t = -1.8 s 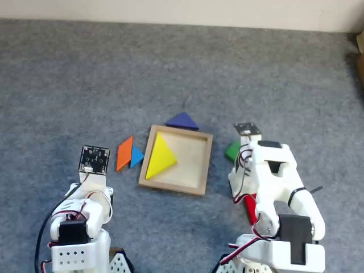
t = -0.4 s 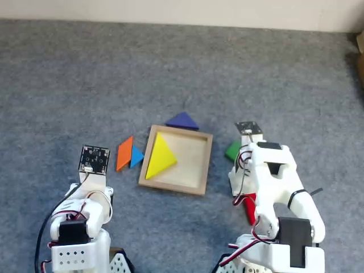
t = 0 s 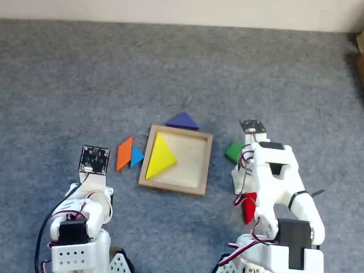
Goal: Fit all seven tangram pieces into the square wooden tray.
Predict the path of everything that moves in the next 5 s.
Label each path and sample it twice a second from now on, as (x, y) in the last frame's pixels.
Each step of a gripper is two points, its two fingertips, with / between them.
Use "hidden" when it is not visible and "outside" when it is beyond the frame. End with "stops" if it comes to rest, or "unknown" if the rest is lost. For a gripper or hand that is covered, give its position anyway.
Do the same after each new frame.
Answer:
red large triangle: (254, 200) (253, 202) (252, 204) (252, 204) stops
right gripper: (241, 190)/(271, 187) (242, 191)/(271, 189) (240, 199)/(270, 197) (238, 202)/(269, 199) (238, 201)/(268, 198) (238, 201)/(268, 198) (239, 198)/(269, 196) (240, 192)/(269, 191) (238, 199)/(267, 198) (237, 201)/(265, 199) (238, 201)/(264, 199)

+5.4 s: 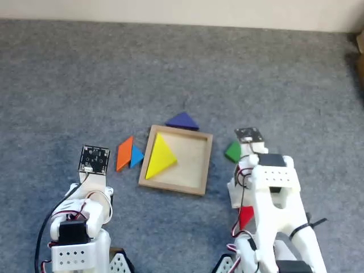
red large triangle: (249, 205) (218, 183) (198, 182) (187, 178) (185, 175) (182, 172) (182, 171) (181, 171) (181, 173) (181, 176) (181, 178)
right gripper: (239, 202)/(264, 198) (209, 185)/(232, 175) (192, 187)/(209, 171) (182, 184)/(196, 165) (180, 181)/(194, 163) (177, 179)/(191, 160) (174, 169)/(189, 151) (171, 160)/(190, 144) (172, 165)/(191, 149) (174, 173)/(192, 157) (176, 181)/(193, 165)

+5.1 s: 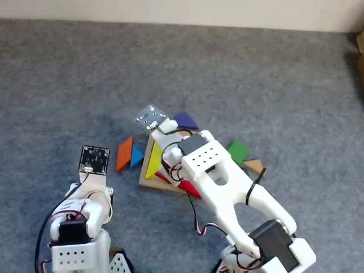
red large triangle: (181, 179) (178, 175) (176, 172) stops
right gripper: (176, 183)/(193, 167) (175, 181)/(189, 163) (173, 178)/(188, 160) (188, 170)/(206, 155) (225, 152)/(247, 144) (224, 159)/(246, 147) (225, 160)/(247, 146) (230, 156)/(247, 145) (216, 147)/(234, 138) (192, 149)/(210, 139) (180, 155)/(197, 144)

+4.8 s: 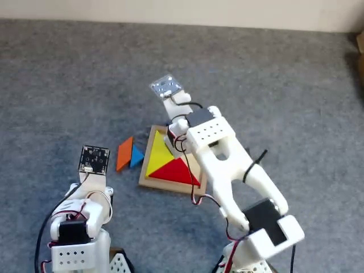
red large triangle: (176, 172) (176, 172) (176, 172) (176, 172) (176, 172) (173, 174) (171, 176) stops
green square: hidden (192, 154) (193, 154) (194, 153) (192, 155) (188, 158) (187, 162) (189, 165) stops
right gripper: (177, 152)/(195, 142) (184, 159)/(201, 148) (183, 159)/(202, 148) (188, 151)/(207, 142) (189, 155)/(207, 146) (185, 162)/(202, 153) (191, 162)/(207, 153) (201, 159)/(218, 151) (229, 160)/(248, 155) (243, 161)/(262, 159) (240, 168)/(261, 165)

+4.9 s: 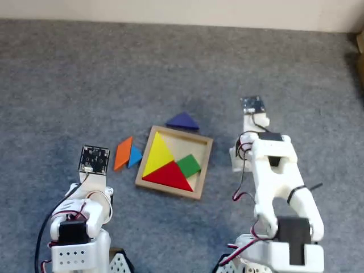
tan small triangle: hidden hidden (255, 167) hidden hidden hidden (258, 179) (263, 181) (268, 183) hidden hidden
right gripper: (240, 168)/(260, 165) (241, 168)/(263, 164) (244, 160)/(268, 156) (247, 173)/(268, 164) (257, 187)/(276, 176) (243, 177)/(264, 167) (249, 178)/(270, 171) (254, 174)/(276, 173) (259, 171)/(281, 175) (250, 172)/(271, 180) (249, 174)/(271, 183)

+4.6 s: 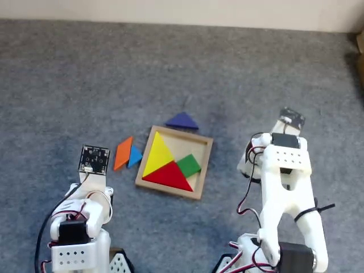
tan small triangle: hidden hidden hidden (269, 183) (269, 183) (269, 182) (268, 182) (259, 183) (245, 184) (230, 185) hidden
right gripper: (247, 172)/(268, 181) (250, 175)/(272, 183) (253, 177)/(275, 186) (256, 177)/(277, 186) (258, 176)/(279, 183) (259, 177)/(277, 183) (260, 178)/(275, 183) (252, 179)/(266, 183) (238, 180)/(252, 183) (224, 181)/(237, 183) (196, 172)/(210, 174)

